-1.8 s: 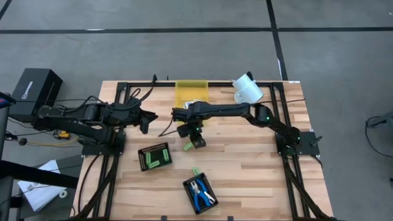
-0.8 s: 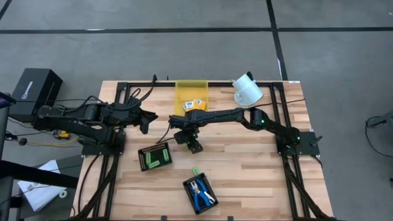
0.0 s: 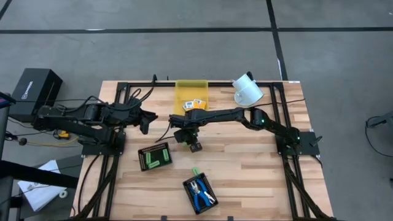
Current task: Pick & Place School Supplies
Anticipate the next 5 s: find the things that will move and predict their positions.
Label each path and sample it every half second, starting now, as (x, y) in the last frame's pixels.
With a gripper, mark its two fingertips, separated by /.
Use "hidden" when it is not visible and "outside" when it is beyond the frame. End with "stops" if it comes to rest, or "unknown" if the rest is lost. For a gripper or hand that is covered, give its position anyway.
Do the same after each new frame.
green battery: (187, 143) (178, 143) (165, 148) (158, 156) (158, 153) stops
robot's left gripper: (156, 114)/(158, 116) (156, 114)/(158, 116) (156, 114)/(158, 116) (156, 112)/(158, 114) (156, 111)/(158, 113) (156, 111)/(158, 113) (156, 111)/(158, 113) (157, 116)/(159, 118) (158, 117)/(160, 120) (161, 113)/(163, 116) (168, 114)/(169, 116)
robot's right gripper: (187, 144)/(187, 143) (183, 145)/(182, 145) (167, 150)/(167, 149) (159, 157)/(159, 156) (159, 153)/(159, 153) (159, 156)/(159, 149) (169, 155)/(169, 151) (195, 170)/(195, 167) (191, 155)/(191, 152) (189, 96)/(189, 93) (235, 81)/(237, 77)

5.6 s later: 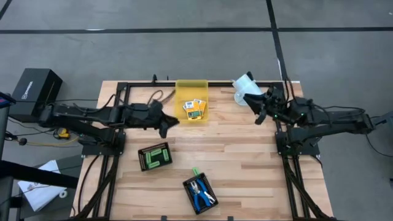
robot's left gripper: (177, 119)/(179, 121) (186, 152)/(186, 154) (190, 159)/(190, 162) (186, 169)/(186, 170) (197, 164)/(197, 165) (196, 166)/(196, 167) (197, 170)/(197, 170) (198, 170)/(198, 170) (197, 170)/(197, 171) (197, 170)/(197, 170) (198, 166)/(198, 166)

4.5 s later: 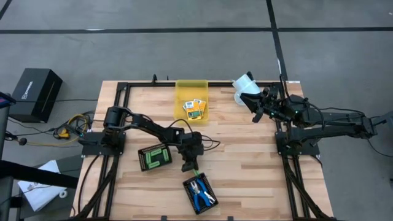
robot's left gripper: (197, 170)/(197, 170) (198, 166)/(198, 166) (194, 169)/(194, 169) (190, 178)/(190, 178) (199, 178)/(199, 178) (197, 164)/(197, 164) (196, 170)/(196, 170) (196, 170)/(196, 170) (197, 168)/(197, 168) (199, 172)/(199, 172) (195, 172)/(195, 172)
robot's right gripper: (240, 96)/(241, 94) (240, 97)/(241, 95) (239, 99)/(240, 97) (237, 107)/(237, 105) stops

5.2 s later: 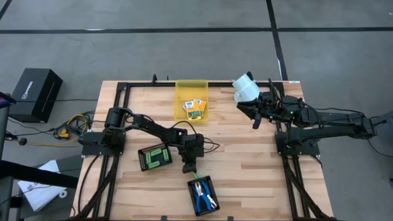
green battery: (196, 176) (198, 173) (198, 172) (198, 172) (198, 172) (198, 172) (198, 172) (198, 172) (198, 173) (199, 171) (197, 153)
robot's left gripper: (195, 172)/(195, 172) (197, 169)/(197, 169) (199, 168)/(199, 168) (203, 153)/(203, 153) (196, 148)/(194, 157) (195, 156)/(191, 164) (201, 161)/(197, 168) (199, 167)/(195, 174) (199, 169)/(195, 176) (197, 171)/(197, 172) (205, 151)/(205, 152)

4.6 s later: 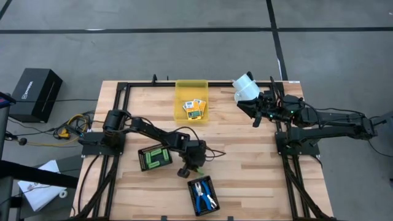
green battery: (156, 152) (156, 152) (156, 152) (156, 152) (156, 152) (157, 153) (160, 154) (163, 156) stops
green battery: (200, 171) (196, 148) (184, 133) (171, 142) (162, 148) (158, 152) (163, 155) (167, 157) stops
black basket with green batteries: (155, 157) (155, 157) (155, 157) (155, 157) (155, 157) (156, 157) (160, 159) (164, 160) stops
robot's left gripper: (197, 171)/(196, 172) (207, 143)/(207, 144) (184, 135)/(184, 135) (168, 142)/(168, 142) (160, 155)/(160, 155) (157, 155)/(159, 157) (164, 159)/(166, 159) (156, 142)/(155, 144) (131, 142)/(127, 146) (138, 139)/(135, 143) (151, 144)/(149, 148)
robot's right gripper: (237, 105)/(237, 102) (237, 104)/(238, 102) (237, 103)/(238, 101) (237, 105)/(237, 103) (237, 105)/(237, 103) (236, 105)/(237, 103) (236, 107)/(237, 105) (250, 112)/(248, 109) (284, 109)/(282, 105) (268, 112)/(267, 109) (248, 122)/(248, 120)

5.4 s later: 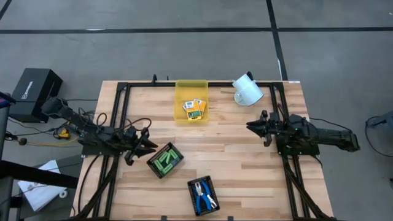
robot's left gripper: (158, 147)/(156, 151) (158, 148)/(156, 152) (140, 136)/(137, 139) (129, 128)/(125, 131) (128, 123)/(124, 126) (128, 123)/(124, 126) (130, 132)/(127, 136) (148, 149)/(146, 154) (149, 151)/(147, 155) stops

